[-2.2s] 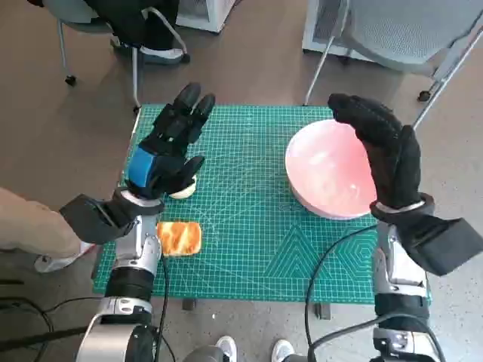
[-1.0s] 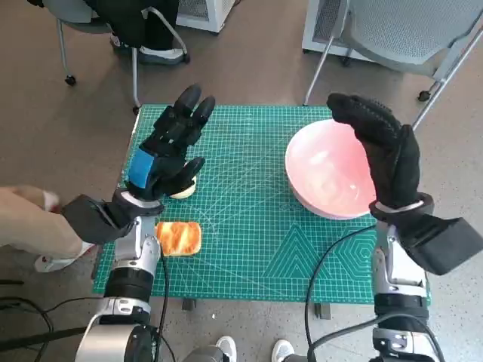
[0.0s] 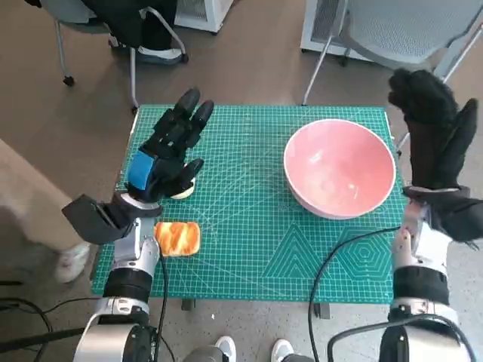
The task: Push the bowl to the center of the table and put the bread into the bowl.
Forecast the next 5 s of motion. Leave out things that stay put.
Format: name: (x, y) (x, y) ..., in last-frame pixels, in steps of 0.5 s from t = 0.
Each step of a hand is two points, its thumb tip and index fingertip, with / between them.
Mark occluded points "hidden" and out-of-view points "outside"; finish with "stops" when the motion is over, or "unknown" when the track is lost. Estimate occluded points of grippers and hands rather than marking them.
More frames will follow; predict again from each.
pink bowl: (340, 169) (340, 169) (340, 169) (340, 169) (340, 169) (340, 169) (338, 169) (336, 169) (334, 170) (326, 171) (313, 173)
long golden bread loaf: (168, 239) (168, 239) (168, 239) (168, 239) (167, 239) (163, 239) (160, 239) (159, 239) stops
left robot hand: (201, 161)/(210, 103) (199, 161)/(209, 103) (197, 161)/(206, 102) (193, 160)/(203, 101) (190, 159)/(199, 100) (186, 159)/(194, 99) (183, 159)/(191, 100) (181, 160)/(189, 101) (179, 162)/(187, 103) stops
right robot hand: (473, 101)/(397, 74) (479, 96)/(408, 74) (471, 101)/(407, 88) (462, 106)/(404, 101) (457, 111)/(403, 110) (455, 115)/(403, 116) (450, 120)/(400, 121) (442, 125)/(394, 127) (435, 130)/(388, 133) (423, 133)/(378, 137) (406, 134)/(362, 139)

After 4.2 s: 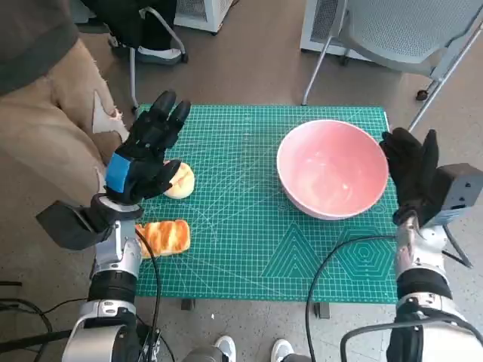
pink bowl: (333, 170) (320, 172) (307, 174) (294, 177) (281, 179) (273, 181) stops
left robot hand: (178, 162)/(186, 103) (177, 162)/(185, 102) (176, 162)/(183, 101) (175, 162)/(182, 101) (174, 162)/(180, 101) (173, 163)/(178, 102) (172, 164)/(176, 102) (176, 166)/(178, 101) (165, 198)/(166, 114) (131, 243)/(138, 150) (138, 269)/(155, 186)
right robot hand: (432, 132)/(386, 136) (415, 134)/(371, 138) (398, 135)/(355, 140) (381, 135)/(340, 140) (366, 134)/(325, 140) (357, 132)/(317, 139) (382, 116)/(339, 118) (373, 109)/(320, 93) (357, 110)/(301, 89) (348, 113)/(289, 92) (339, 115)/(280, 96)
human hand: outside outside (107, 40)/(116, 51) (98, 41)/(107, 53) (83, 44)/(91, 56) (77, 47)/(86, 59) (85, 51)/(94, 62) (89, 48)/(98, 60) (91, 47)/(99, 57) (97, 47)/(104, 59) (97, 49)/(104, 61)

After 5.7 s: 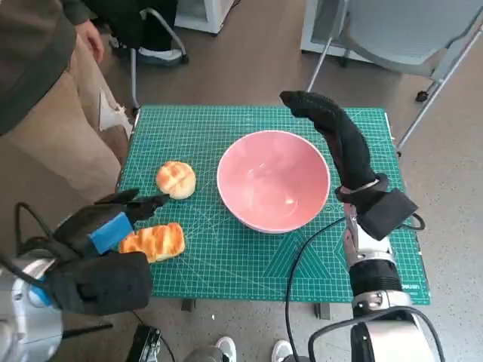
left robot hand: (142, 264)/(168, 198) (143, 262)/(170, 198) (145, 261)/(172, 199) (145, 260)/(172, 203) (145, 259)/(172, 207) (145, 258)/(172, 211) (147, 255)/(174, 217) (149, 253)/(175, 222) (149, 252)/(176, 221) (150, 246)/(175, 220) (152, 233)/(176, 210)
right robot hand: (342, 115)/(283, 96) (346, 114)/(287, 95) (350, 113)/(292, 95) (352, 113)/(292, 95) (352, 114)/(292, 95) (353, 114)/(291, 95) (357, 113)/(294, 94) (361, 112)/(296, 94) stops

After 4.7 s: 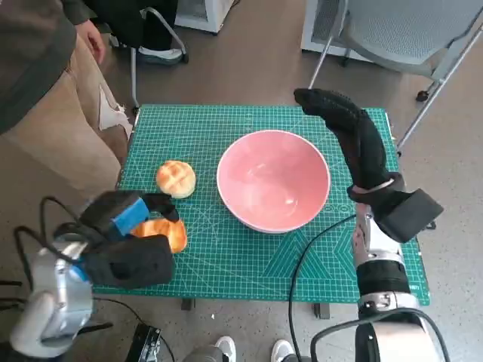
left robot hand: (151, 243)/(175, 219) (153, 227)/(176, 205) (154, 212)/(177, 191) (155, 199)/(177, 181) (150, 239)/(178, 186) (158, 259)/(176, 190) (162, 263)/(178, 198) (159, 261)/(182, 203) (160, 257)/(182, 200) (160, 253)/(182, 198) (158, 248)/(187, 208)
right robot hand: (363, 112)/(297, 94) (362, 113)/(296, 94) (361, 114)/(296, 95) (360, 115)/(295, 97) (361, 115)/(297, 97) (356, 116)/(291, 99) (354, 116)/(289, 100) (357, 118)/(292, 102) (359, 120)/(293, 103) (361, 122)/(294, 105) (365, 121)/(298, 103)

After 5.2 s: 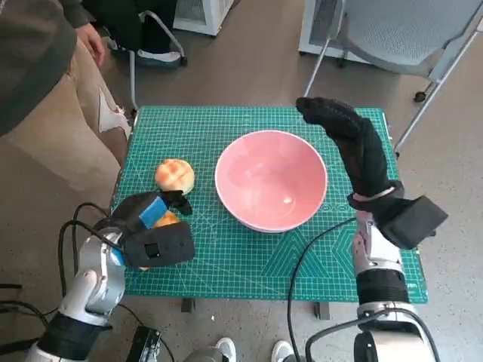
long golden bread loaf: (156, 241) (151, 249) (149, 240) (171, 205) (164, 185) (175, 175) (190, 164) (222, 150) (255, 145) (271, 145) (274, 173)
left robot hand: (157, 247)/(189, 212) (153, 252)/(185, 222) (151, 247)/(183, 220) (164, 218)/(183, 190) (170, 197)/(189, 168) (178, 187)/(201, 160) (192, 176)/(219, 150) (225, 163)/(255, 138) (259, 155)/(290, 136) (271, 149)/(304, 136) (269, 151)/(314, 121)
right robot hand: (366, 121)/(299, 103) (366, 121)/(299, 103) (367, 121)/(300, 103) (366, 121)/(300, 104) (367, 120)/(300, 102) (366, 122)/(301, 103) (364, 123)/(300, 104) (363, 125)/(300, 105) (366, 129)/(305, 109) (370, 131)/(310, 112) (376, 131)/(315, 111)

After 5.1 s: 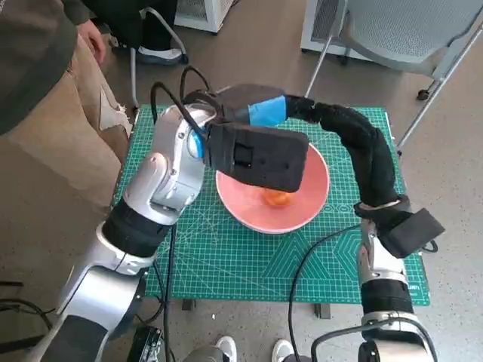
long golden bread loaf: (275, 183) (276, 189) (278, 194) (280, 199) (277, 201) (276, 201) stops
left robot hand: (268, 153)/(317, 116) (234, 159)/(274, 106) (201, 165)/(230, 96) (168, 171)/(187, 86) (164, 181)/(188, 99) (162, 192)/(195, 116) (165, 192)/(198, 127) (168, 189)/(199, 134) (167, 192)/(190, 143) (165, 198)/(188, 152) (164, 201)/(189, 155)
right robot hand: (378, 131)/(317, 110) (381, 130)/(319, 107) (384, 128)/(322, 105) (387, 127)/(325, 102) (380, 126)/(318, 104) (379, 125)/(316, 105) (386, 125)/(321, 104) (398, 124)/(330, 103) stops

